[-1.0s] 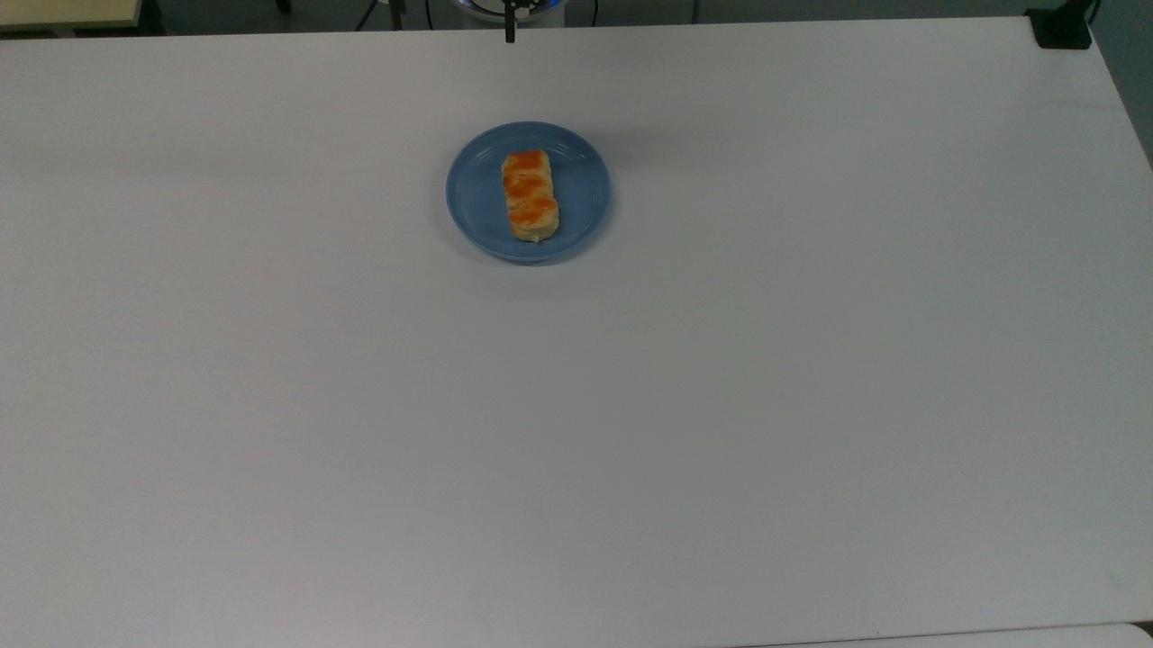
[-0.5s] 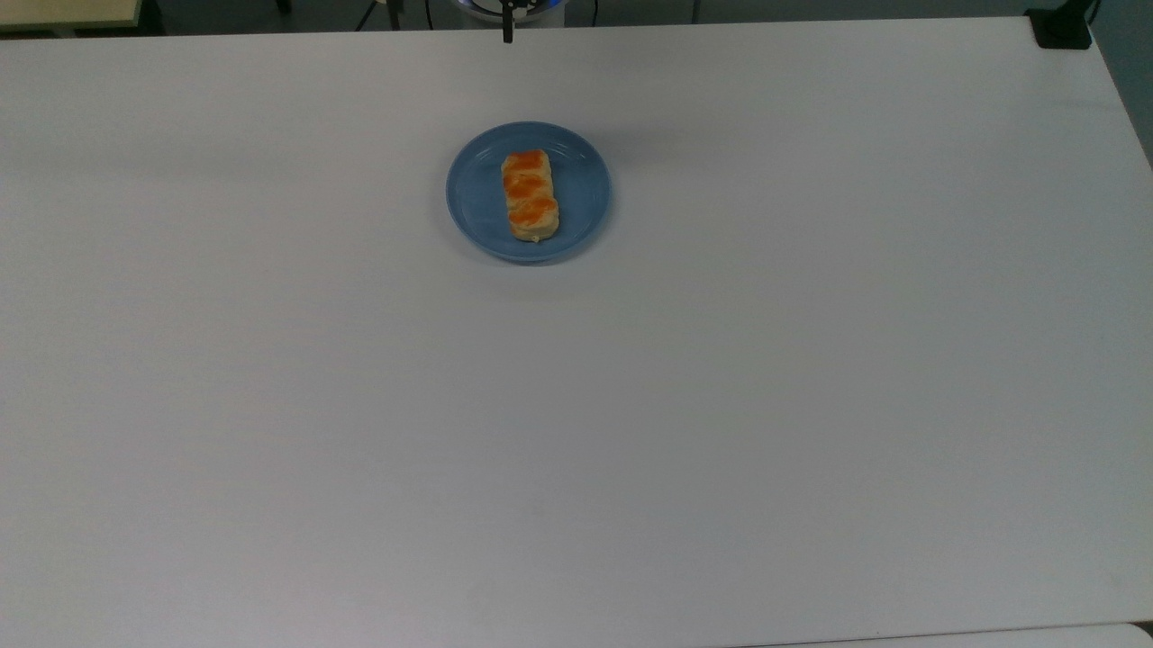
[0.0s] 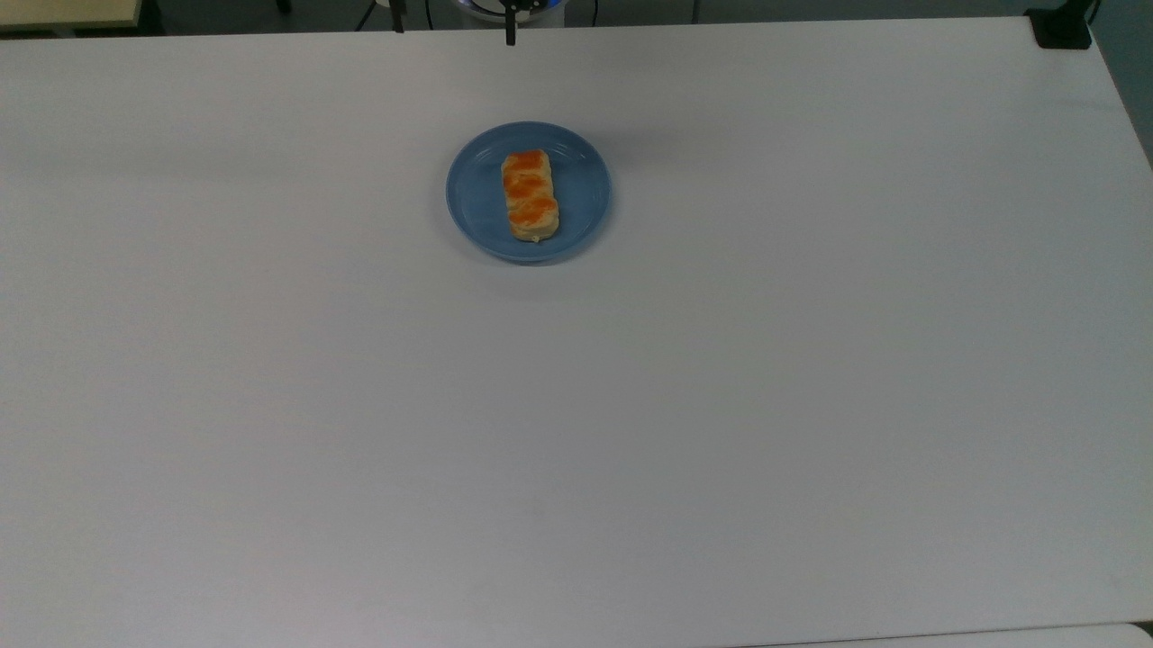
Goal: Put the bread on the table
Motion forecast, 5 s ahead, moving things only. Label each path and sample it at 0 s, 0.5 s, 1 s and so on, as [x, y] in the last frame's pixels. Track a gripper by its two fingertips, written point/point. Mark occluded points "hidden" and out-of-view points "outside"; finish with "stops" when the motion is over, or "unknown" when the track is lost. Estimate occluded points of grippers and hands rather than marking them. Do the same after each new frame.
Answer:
golden bread roll: [530, 194] [530, 194] [530, 194] [530, 194] [530, 194] [530, 182] [611, 168] [710, 171] [717, 187] stops
gripper: [408, 21]/[506, 34] [468, 95]/[557, 101] [514, 166]/[592, 171] [501, 175]/[574, 176] [507, 187]/[559, 186] [519, 176]/[542, 176] [601, 160]/[625, 159] [695, 163]/[722, 162] [689, 169]/[757, 167] [592, 124]/[677, 125] [415, 32]/[513, 38]

